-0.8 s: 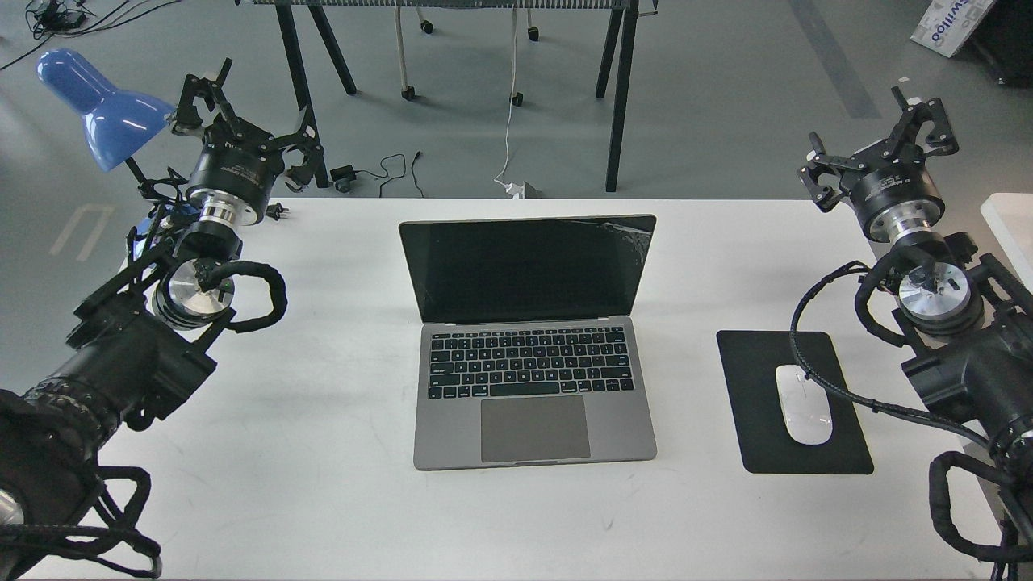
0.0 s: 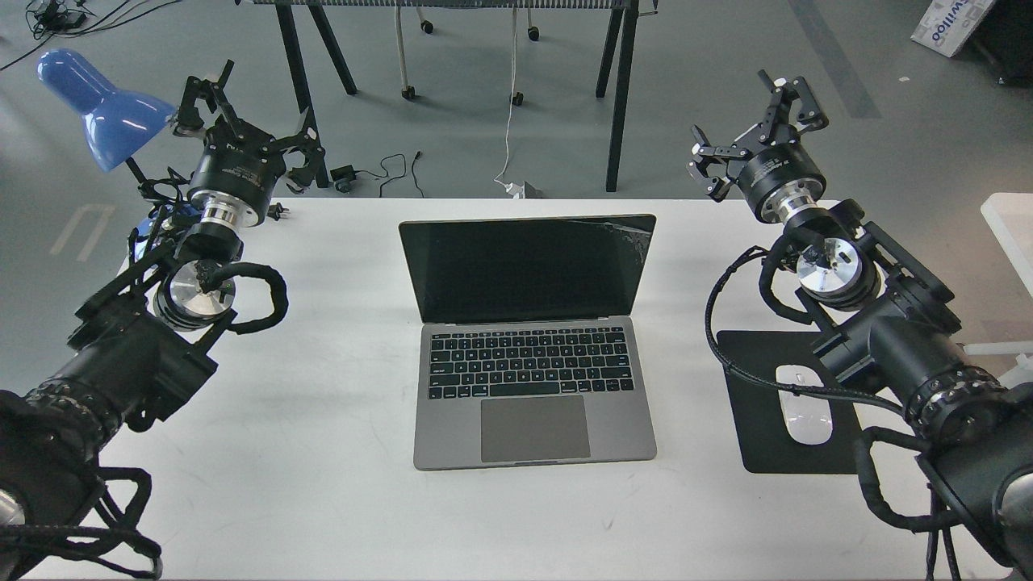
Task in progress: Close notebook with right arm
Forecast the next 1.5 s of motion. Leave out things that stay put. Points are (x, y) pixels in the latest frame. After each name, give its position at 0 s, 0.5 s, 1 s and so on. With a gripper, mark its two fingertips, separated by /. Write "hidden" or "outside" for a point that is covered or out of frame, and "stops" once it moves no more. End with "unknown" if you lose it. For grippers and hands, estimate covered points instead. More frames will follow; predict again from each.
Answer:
grey laptop: (531, 342) (531, 355) (531, 373) (531, 391)
robot's right gripper: (751, 70)/(690, 122) (646, 99)/(600, 160) (629, 210)/(596, 274) (595, 337)/(589, 399)

